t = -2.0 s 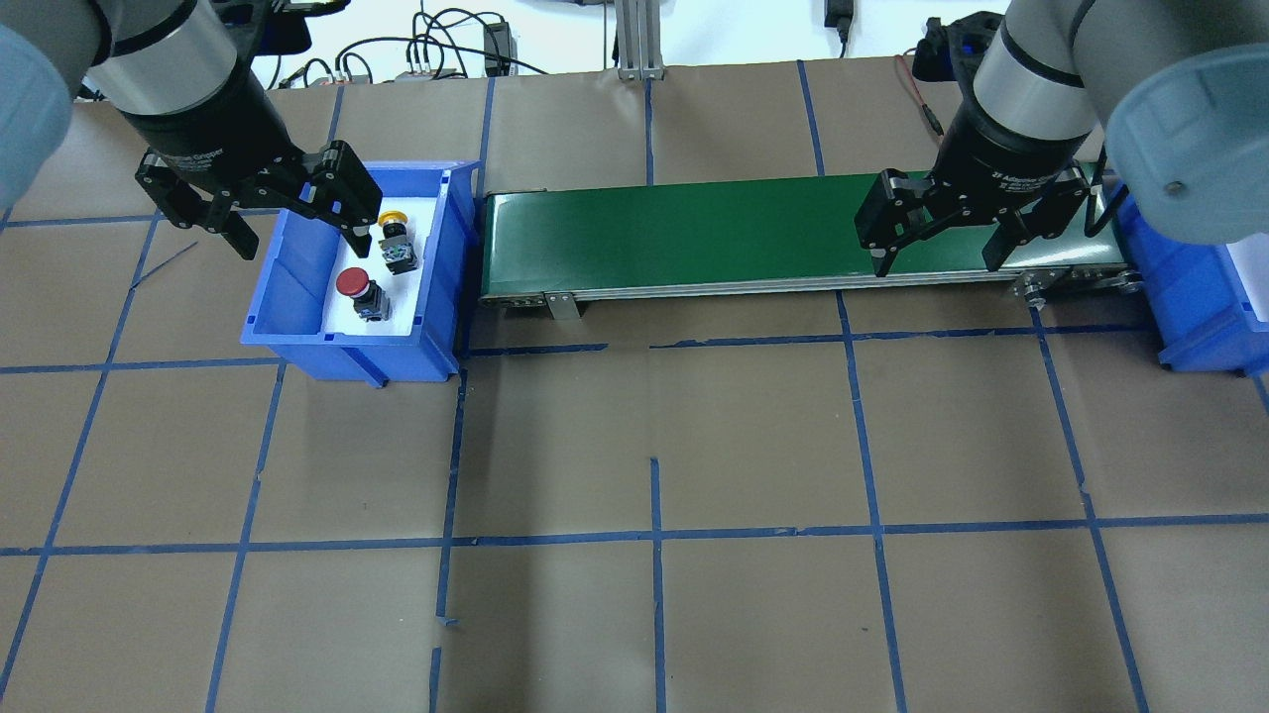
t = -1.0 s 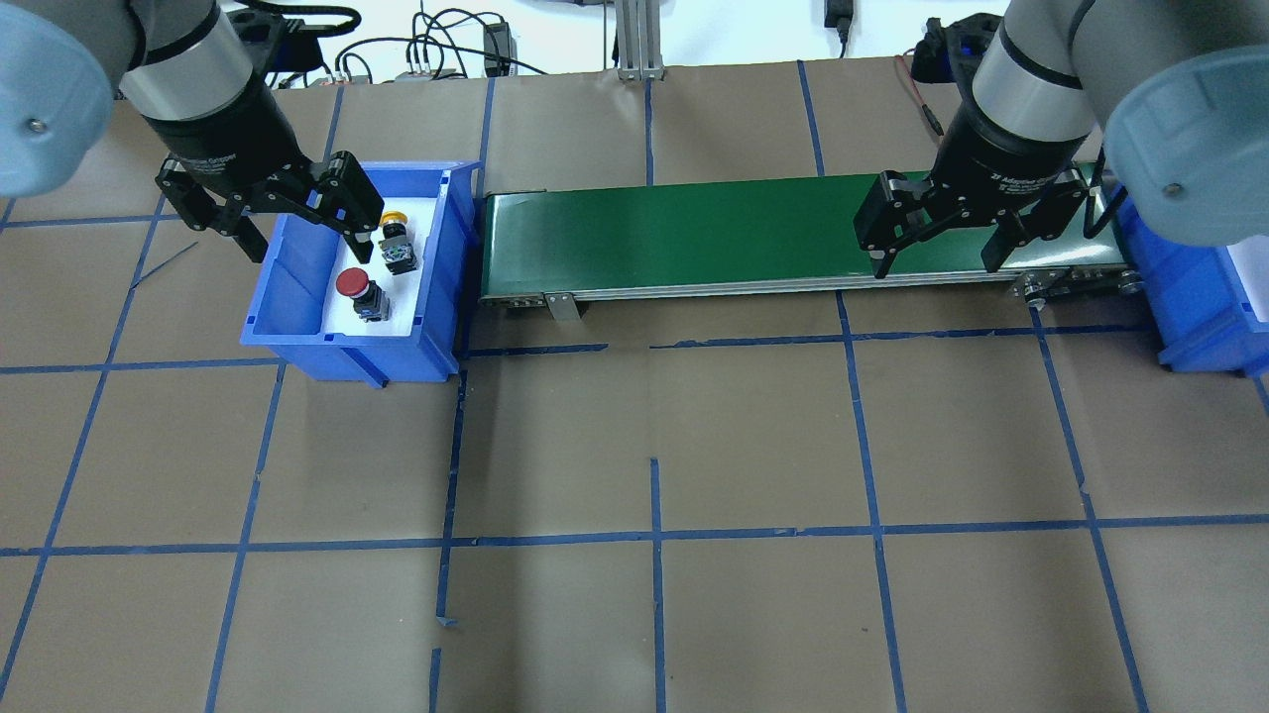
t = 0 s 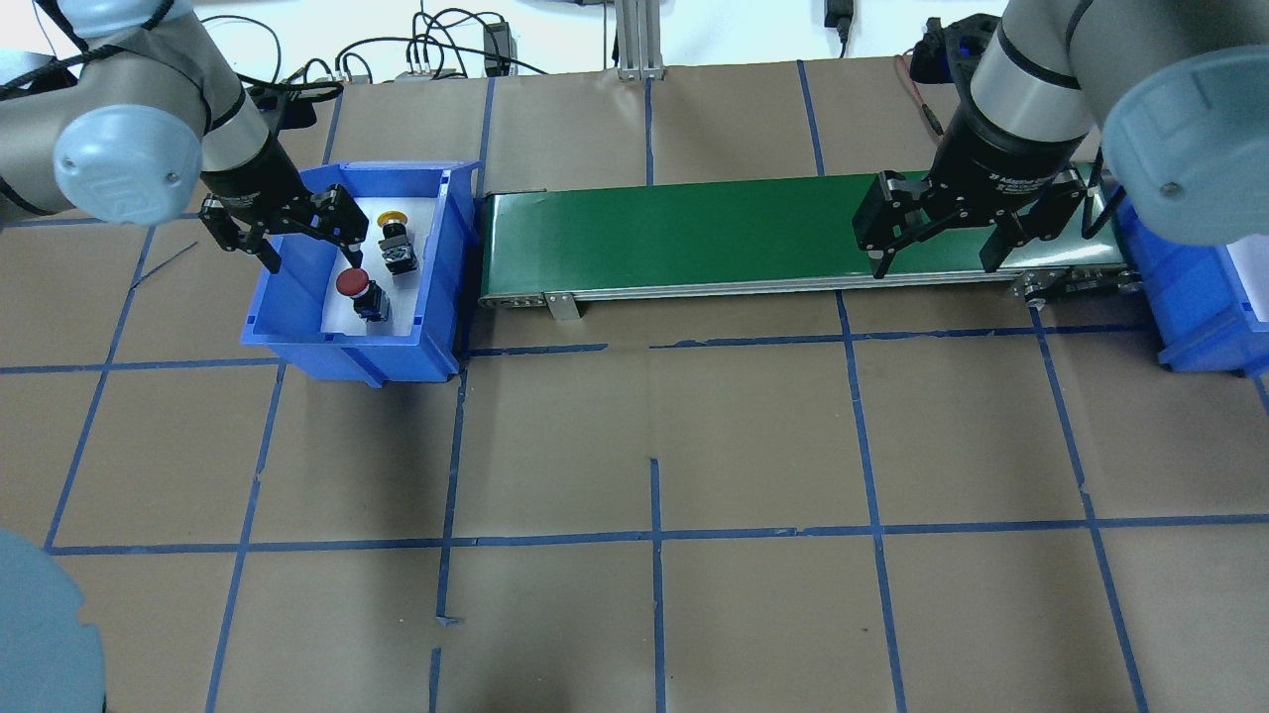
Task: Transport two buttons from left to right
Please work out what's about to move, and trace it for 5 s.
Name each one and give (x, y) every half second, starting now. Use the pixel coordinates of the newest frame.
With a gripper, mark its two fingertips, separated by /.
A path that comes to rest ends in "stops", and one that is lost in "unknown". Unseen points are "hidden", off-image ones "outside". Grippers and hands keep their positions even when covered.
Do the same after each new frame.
red push button: (363, 293) (363, 293) (363, 293) (363, 293) (363, 293) (363, 293) (362, 284) (356, 262) (415, 223) (480, 202) (508, 209)
robot's left gripper: (280, 266)/(356, 261) (345, 275)/(413, 268) (346, 268)/(413, 267) (339, 265)/(407, 266) (332, 274)/(399, 274) (336, 290)/(394, 289) (347, 284)/(378, 283) (335, 266)/(369, 264) (390, 214)/(425, 213) (470, 197)/(502, 201) (505, 203)/(536, 202)

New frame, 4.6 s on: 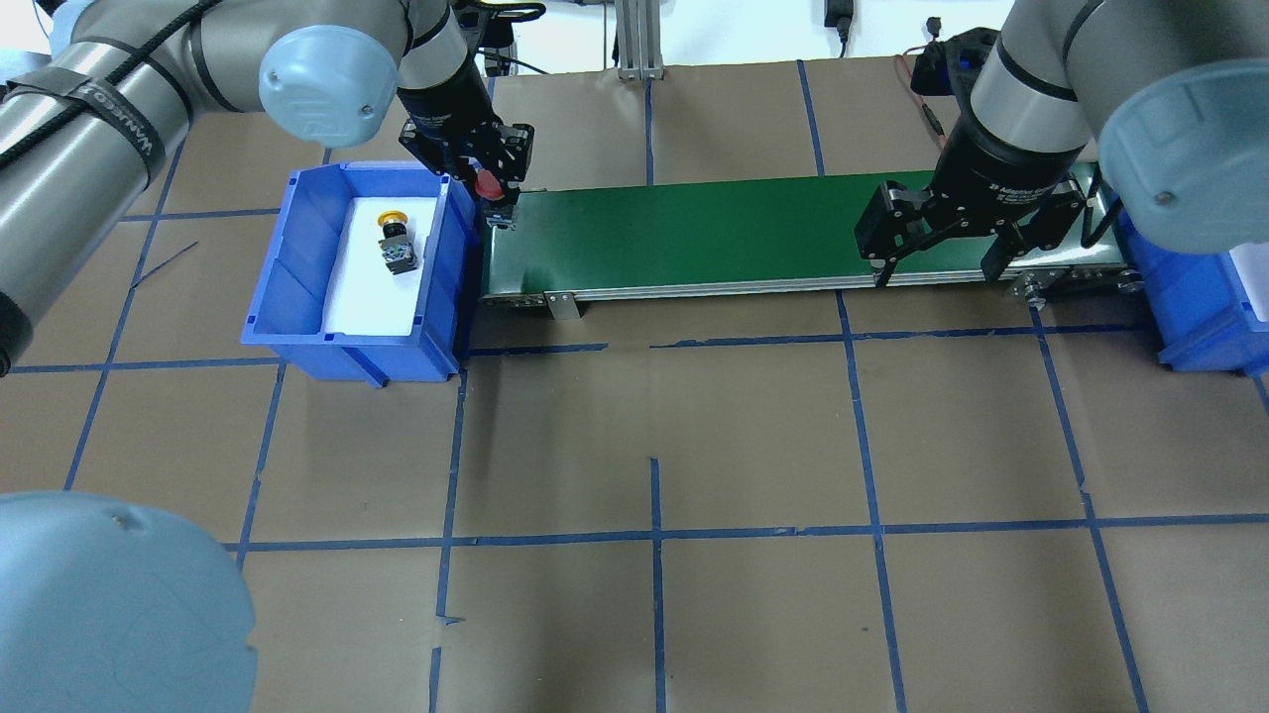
red push button: (494, 200) (513, 211) (530, 220) (542, 222) (553, 224) (562, 223) (572, 222) (583, 222) (595, 222) (606, 222) (616, 222)
robot's left gripper: (481, 195)/(512, 197) (508, 208)/(538, 206) (511, 219)/(543, 216) (488, 202)/(551, 195) (408, 190)/(481, 180) (328, 219)/(401, 208) (320, 249)/(390, 235) (357, 266)/(420, 246) (370, 264)/(430, 243) stops

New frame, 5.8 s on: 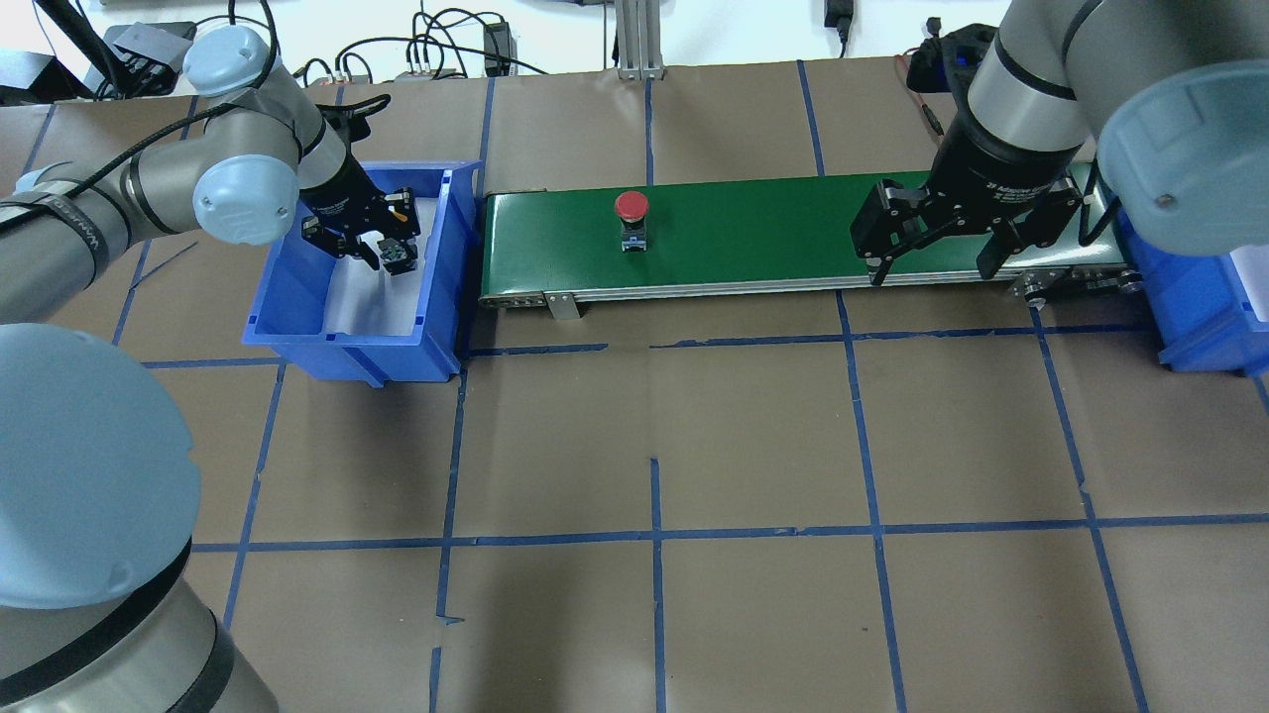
red push button: (632, 220) (644, 220) (655, 220) (665, 220) (676, 218) (687, 218) (697, 218) (706, 218) (717, 217) (727, 216) (738, 216)
yellow push button: (393, 244) (384, 239) (369, 234) (350, 238) (415, 221) (491, 218) (511, 221) (529, 224) (539, 235) (549, 237) (560, 235)
robot's left gripper: (377, 262)/(412, 252) (380, 257)/(407, 249) (361, 250)/(390, 242) (339, 253)/(372, 245) (407, 234)/(442, 231) (486, 232)/(519, 231) (514, 226)/(545, 225) (519, 238)/(549, 235) (519, 244)/(551, 241) (498, 230)/(564, 225) (442, 234)/(522, 233)
robot's right gripper: (877, 278)/(977, 273) (876, 280)/(976, 275) (876, 281)/(976, 276) (876, 280)/(976, 275) (876, 280)/(977, 275) (876, 281)/(976, 276) (876, 282)/(976, 277) (876, 280)/(976, 275) (857, 233)/(955, 228) (803, 174)/(894, 165) (783, 184)/(865, 178)

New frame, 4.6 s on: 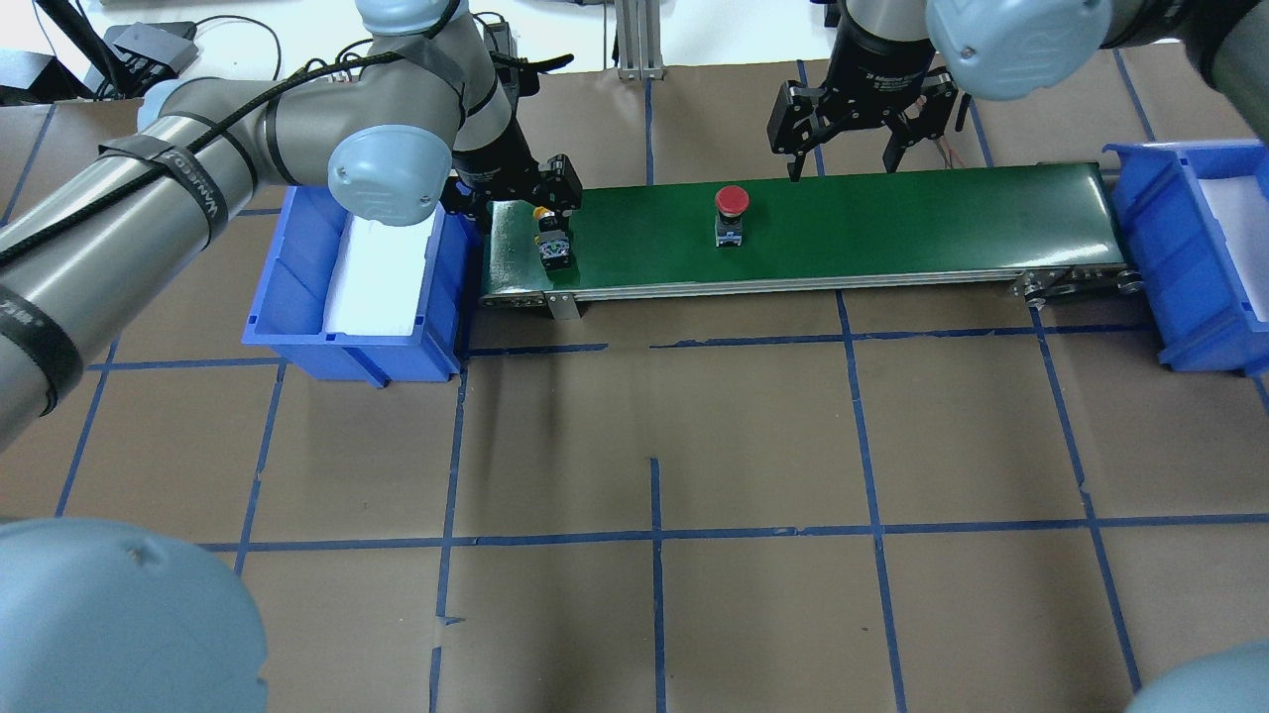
red push button: (730, 216) (741, 216) (752, 216) (763, 215) (774, 214) (786, 214) (796, 212) (810, 209) (824, 200) (827, 176) (803, 162)
yellow push button: (551, 236) (562, 234) (573, 234) (584, 233) (594, 232) (606, 232) (615, 231) (627, 230) (638, 230) (649, 230) (660, 230)
robot's left gripper: (491, 227)/(560, 224) (410, 240)/(494, 238) (283, 270)/(385, 271) (255, 269)/(363, 272) (276, 267)/(378, 266) (284, 274)/(385, 274) (266, 265)/(369, 262) (247, 269)/(350, 263) (246, 268)/(348, 263) (246, 268)/(349, 263) (256, 271)/(359, 263)
robot's right gripper: (798, 176)/(886, 168) (780, 186)/(862, 180) (772, 196)/(850, 191) (766, 206)/(842, 202) (766, 206)/(842, 203) (763, 214)/(838, 210) (763, 217)/(836, 212) (784, 209)/(853, 203) (822, 200)/(855, 198) (829, 163)/(862, 162) (786, 151)/(821, 150)

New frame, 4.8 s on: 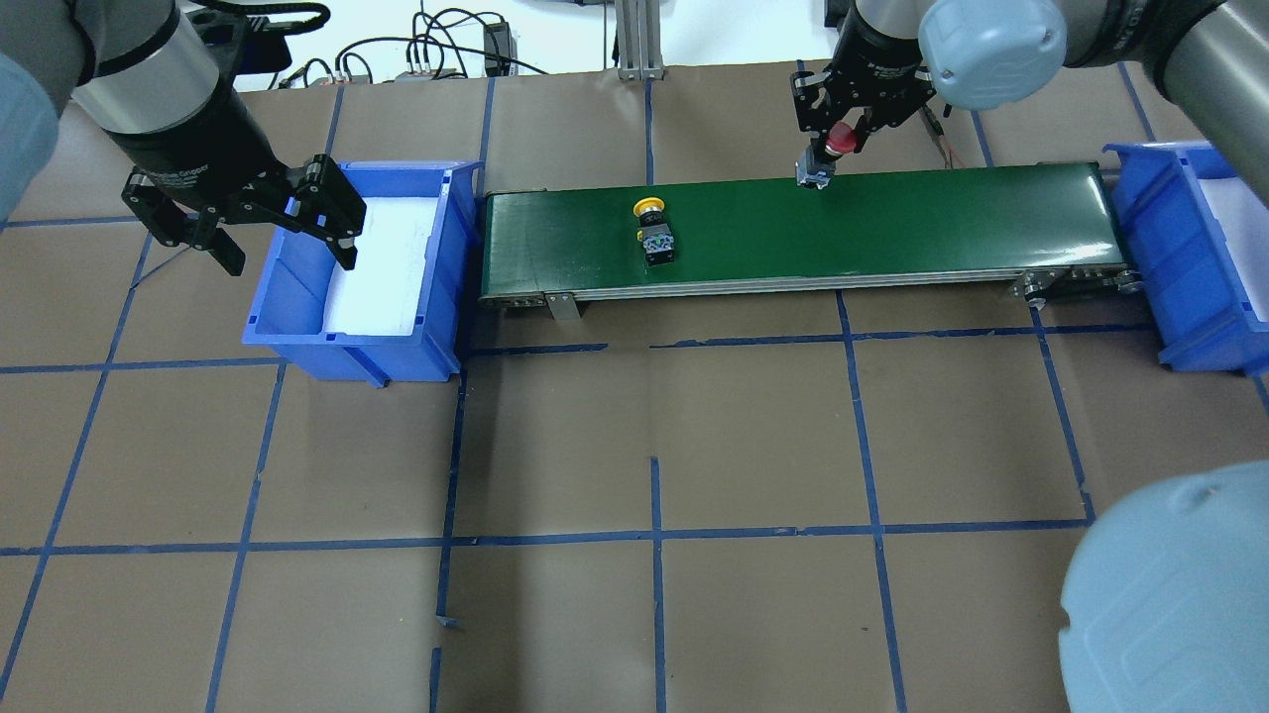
red push button: (825, 158) (809, 162) (1006, 141) (1184, 141) hidden hidden (1260, 226) (1250, 237) stops
yellow push button: (654, 230) (666, 230) (676, 228) (687, 228) (697, 228) (708, 228) (720, 227) (731, 226) (742, 226) (752, 226) (762, 226)
robot's left gripper: (247, 268)/(349, 262) (275, 277)/(378, 268) (279, 278)/(383, 270) (278, 279)/(382, 271) stops
robot's right gripper: (816, 150)/(851, 148) (784, 155)/(819, 153) (957, 125)/(994, 118) (1202, 130)/(1238, 117) outside outside (1251, 225)/outside (1246, 240)/outside (1241, 231)/outside outside (1236, 147)/outside

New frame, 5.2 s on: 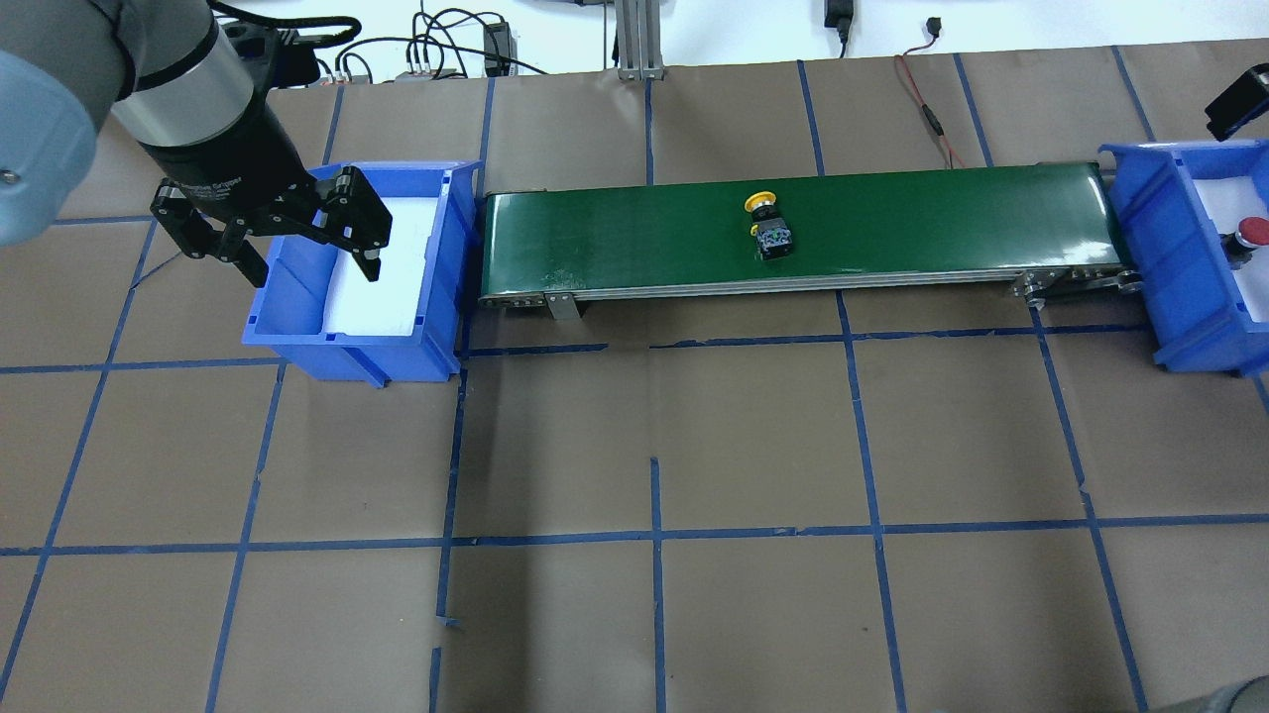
yellow push button: (767, 226) (779, 224) (791, 224) (802, 224) (814, 222) (824, 222) (838, 222) (868, 215) (923, 197) (1011, 182) (1119, 169)
robot's right gripper: (1216, 129)/outside (1039, 120)/(1126, 84) (903, 158)/(982, 135) (848, 183)/(924, 167) (814, 184)/(888, 170) (798, 211)/(868, 199) (801, 223)/(869, 212) (844, 233)/(885, 229) (868, 217)/(901, 214) (1077, 172)/(1115, 167) (1222, 158)/(1261, 150)

